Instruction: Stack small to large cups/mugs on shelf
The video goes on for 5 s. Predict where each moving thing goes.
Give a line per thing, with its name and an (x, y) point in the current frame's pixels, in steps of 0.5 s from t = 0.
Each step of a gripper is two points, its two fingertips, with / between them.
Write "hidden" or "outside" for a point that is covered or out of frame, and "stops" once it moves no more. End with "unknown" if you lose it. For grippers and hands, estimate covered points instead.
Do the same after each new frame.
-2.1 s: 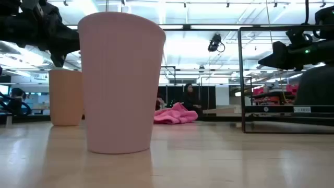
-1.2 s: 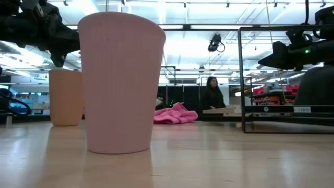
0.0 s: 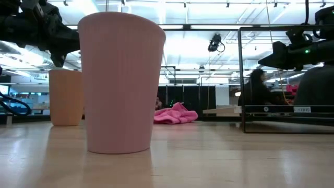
pink ribbed cup: (121, 82) (121, 82) (121, 82) (121, 82) (121, 82) (121, 82) (121, 82) (121, 82) (121, 82) (121, 82) (132, 85)
robot's left gripper: (89, 45)/(88, 41) (90, 28)/(89, 22) outside outside outside outside (104, 18)/(107, 0) (114, 16)/outside (104, 58)/(110, 40) (114, 70)/(120, 60) (124, 69)/(124, 68)
robot's right gripper: (259, 63)/(262, 64) (259, 63)/(262, 64) (259, 63)/(262, 64) (259, 62)/(262, 65) (259, 62)/(262, 66) (259, 62)/(262, 67) (258, 65)/(260, 70) (257, 65)/(260, 70) (256, 65)/(258, 69) (260, 25)/(261, 30) (247, 9)/(249, 14)

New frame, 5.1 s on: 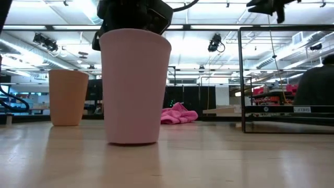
pink ribbed cup: (134, 86) (158, 50) (181, 15) (195, 29) (192, 53) (188, 80) (190, 95) (190, 98) (190, 99) (192, 101) (194, 103)
robot's left gripper: (126, 69)/(126, 69) (158, 20)/(158, 20) (172, 12)/(172, 12) (186, 21)/(186, 21) (185, 48)/(185, 48) (180, 75)/(180, 75) (183, 88)/(183, 88) (182, 87)/(182, 87) (181, 94)/(181, 94) (182, 94)/(185, 93) (183, 73)/(188, 68)
robot's right gripper: (244, 7)/(246, 11) outside/(250, 4) (254, 5)/(256, 10) (253, 12)/(256, 17) (253, 24)/(256, 28) (252, 34)/(254, 37) (248, 34)/(250, 38) (245, 38)/(246, 42) (243, 36)/(245, 40) (243, 36)/(244, 40) (233, 41)/(234, 45)

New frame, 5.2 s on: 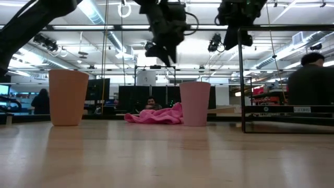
pink ribbed cup: (195, 103) (195, 103) (195, 103) (196, 103) (199, 103) (199, 103) (200, 99) (206, 80) (219, 62) (228, 78) (233, 88)
robot's left gripper: (169, 67)/(174, 63) (138, 61)/(141, 59) (127, 61)/(130, 60) (129, 61)/(132, 60) (130, 61)/(133, 60) (131, 61)/(134, 60) (131, 61)/(134, 60) (132, 61)/(135, 60) stops
robot's right gripper: (224, 46)/(225, 50) (208, 58)/(210, 62) (203, 79)/(206, 82) (203, 88)/(206, 90) (204, 96)/(206, 98) (203, 92)/(205, 94) (203, 93)/(203, 94) (201, 62)/(201, 62) (225, 54)/(225, 54) (228, 74)/(228, 74) (236, 80)/(236, 80)

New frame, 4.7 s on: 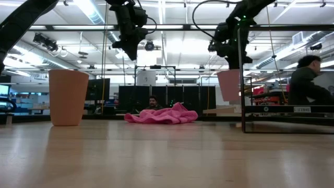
pink ribbed cup: (230, 85) (236, 90) (235, 91) stops
robot's left gripper: (133, 61)/(135, 60) (135, 60)/(137, 60) (137, 60)/(139, 59) (137, 60)/(139, 59) (137, 60)/(138, 59) (130, 60)/(132, 60) (137, 51)/(139, 50) (149, 27)/(151, 25) outside outside (203, 1)/(204, 0)
robot's right gripper: (232, 78)/(232, 78) (239, 83)/(239, 83) (238, 84)/(238, 84) (237, 85)/(238, 86) (236, 85)/(239, 86) (236, 71)/(240, 73) (238, 41)/(241, 45) (238, 28)/(240, 33) (238, 25)/(239, 30) (238, 25)/(239, 30) (240, 21)/(241, 26)

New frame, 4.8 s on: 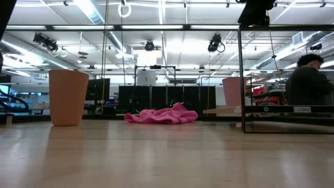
orange cup: (68, 97) (68, 97) (68, 97) (68, 97) (68, 97) (72, 97) (101, 74) (150, 47) (177, 65) (188, 85) (188, 93)
robot's left gripper: outside (157, 20)/(157, 20) (76, 59)/(78, 59) (66, 67)/(71, 66) (54, 84)/(58, 84) (62, 82)/(63, 82) (91, 62)/(91, 62) (138, 36)/(138, 36) (165, 60)/(165, 60) (179, 73)/(179, 72) (177, 82)/(177, 82)
robot's right gripper: (239, 23)/(240, 28) (240, 20)/(241, 26) (238, 20)/(239, 26) (238, 20)/(240, 26) (238, 19)/(240, 25) (238, 19)/(240, 25) (238, 19)/(240, 25) (239, 20)/(240, 25) (240, 20)/(241, 26) (236, 28)/(237, 33) (231, 33)/(232, 38)

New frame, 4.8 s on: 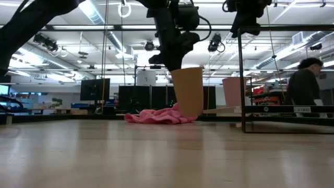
orange cup: (188, 92) (186, 95) (184, 98) (187, 99) stops
robot's left gripper: (178, 79)/(178, 79) (176, 84)/(176, 84) (175, 84)/(175, 84) (176, 88)/(178, 87) (180, 81)/(185, 78) (165, 71)/(170, 69) (148, 61)/(151, 59) (118, 24)/(122, 21) (94, 48)/(99, 46) (89, 86)/(94, 84) (89, 89)/(94, 87)
robot's right gripper: (232, 32)/(233, 38) (230, 31)/(231, 36) (230, 31)/(231, 36) (230, 31)/(231, 36) (230, 31)/(231, 36) (230, 31)/(231, 36) (230, 30)/(231, 36) (223, 28)/(224, 34) (207, 47)/(209, 52) (200, 68)/(202, 72) (198, 78)/(201, 81)

